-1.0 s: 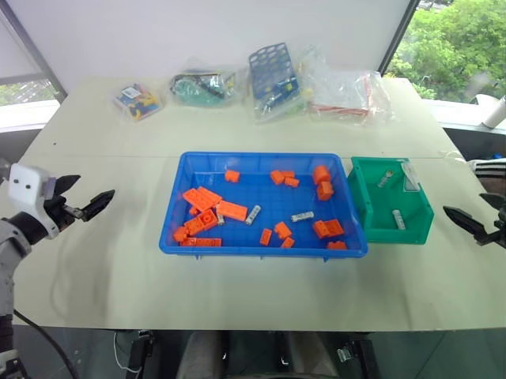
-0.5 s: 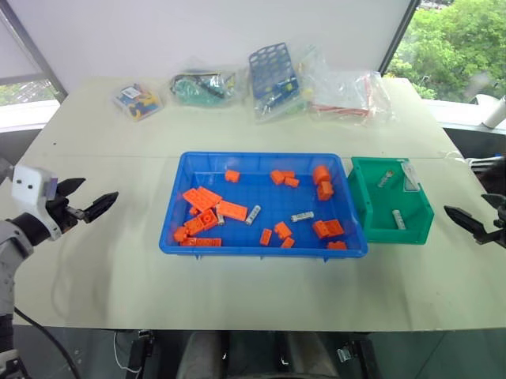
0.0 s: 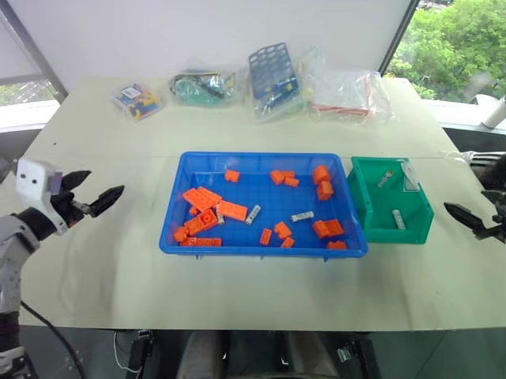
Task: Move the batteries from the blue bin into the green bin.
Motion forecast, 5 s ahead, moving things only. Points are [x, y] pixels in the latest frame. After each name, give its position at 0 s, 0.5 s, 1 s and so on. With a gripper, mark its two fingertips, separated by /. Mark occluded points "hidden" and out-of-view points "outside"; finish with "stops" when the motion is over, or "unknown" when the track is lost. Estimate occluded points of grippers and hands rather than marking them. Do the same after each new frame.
long orange brick: [232, 210] [232, 210] [232, 210] [232, 210] [229, 189] [233, 189] stops
white battery: [219, 216] [219, 216] [219, 216] [219, 216] [217, 214] [217, 214] [217, 214] [217, 214] [218, 214] [282, 146] hidden
white battery: [253, 215] [253, 215] [253, 215] [253, 215] [250, 215] [250, 215] hidden hidden hidden [263, 217] [263, 217]
left gripper: [92, 171]/[124, 186] [146, 172]/[164, 207] [174, 184]/[183, 223] [183, 186]/[191, 225] [183, 179]/[193, 218] [186, 179]/[195, 218] [184, 185]/[194, 223] [180, 184]/[190, 223] [179, 180]/[190, 220] [196, 185]/[205, 225] [202, 183]/[210, 223]
right gripper: [481, 192]/[444, 203] [406, 122]/[384, 155] [263, 180]/[256, 212] [236, 198]/[225, 224] [234, 181]/[225, 197] [230, 168]/[221, 189] [215, 201]/[218, 226] [216, 202]/[218, 234] [217, 203]/[216, 225] [282, 134]/[270, 156] [280, 156]/[267, 180]

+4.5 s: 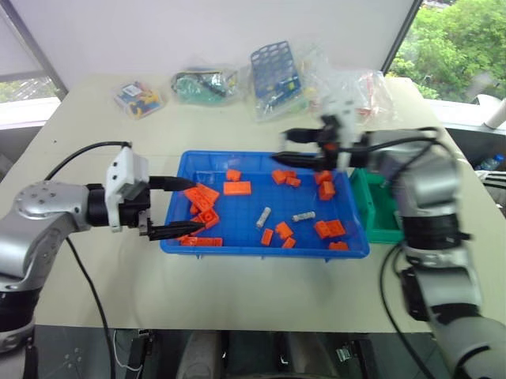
white battery: [282, 146] hidden hidden hidden hidden hidden hidden [367, 195] stops
white battery: [263, 217] [263, 217] [263, 217] [262, 217] [262, 215] [263, 214] [304, 203] [360, 204] [383, 205] stops
white battery: [302, 216] hidden hidden hidden hidden hidden hidden [300, 216] [300, 216] [300, 216] [302, 193]
left gripper: [196, 185]/[205, 225] [202, 183]/[210, 223] [208, 181]/[215, 220] [208, 179]/[215, 219] [205, 176]/[213, 216] [202, 173]/[210, 213] [205, 173]/[212, 213] [211, 174]/[217, 213] [216, 175]/[222, 214] [220, 177]/[227, 217] [216, 171]/[223, 212]
right gripper: [282, 134]/[270, 156] [280, 156]/[267, 180] [277, 178]/[264, 204] [272, 198]/[259, 223] [269, 201]/[257, 222] [266, 203]/[254, 221] [307, 182]/[291, 202] [365, 162]/[345, 187] [348, 160]/[339, 194] [304, 192]/[306, 225] [304, 189]/[301, 197]

